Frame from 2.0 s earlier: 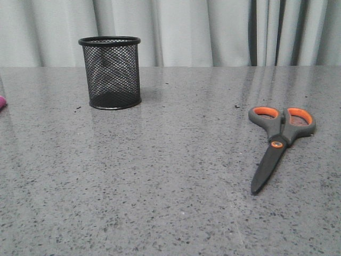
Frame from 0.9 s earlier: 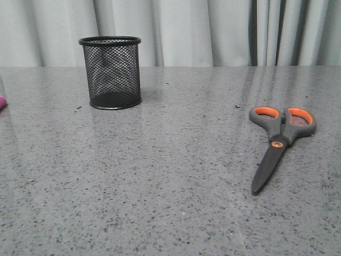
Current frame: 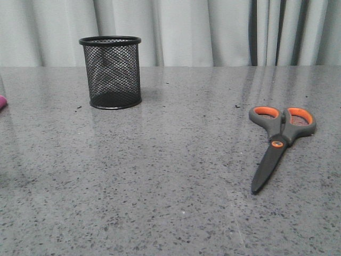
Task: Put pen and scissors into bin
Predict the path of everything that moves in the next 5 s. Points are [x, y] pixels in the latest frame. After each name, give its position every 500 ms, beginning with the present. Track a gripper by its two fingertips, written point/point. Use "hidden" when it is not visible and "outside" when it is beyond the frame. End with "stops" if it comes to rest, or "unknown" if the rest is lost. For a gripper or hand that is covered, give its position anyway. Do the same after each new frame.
pink pen: [2, 102] [2, 102] [16, 73] [30, 43] [95, 3] [121, 29] [114, 62] stops
robot's left gripper: outside [8, 81]/[30, 75] [15, 121]/[35, 117] [72, 27]/[76, 25] outside [151, 25]/[158, 24] outside outside stops
robot's right gripper: outside outside outside outside outside outside outside [281, 34]/[320, 55] [261, 125]/[307, 138] [255, 140]/[296, 147] [270, 138]/[288, 138]

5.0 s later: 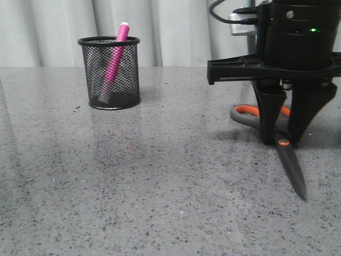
grey and orange scissors: [278, 139] hidden [109, 26] [103, 34] [99, 38] stops
robot's right gripper: [270, 138]/[288, 138] outside [108, 11]/[119, 11] [108, 5]/[137, 7] outside outside stops

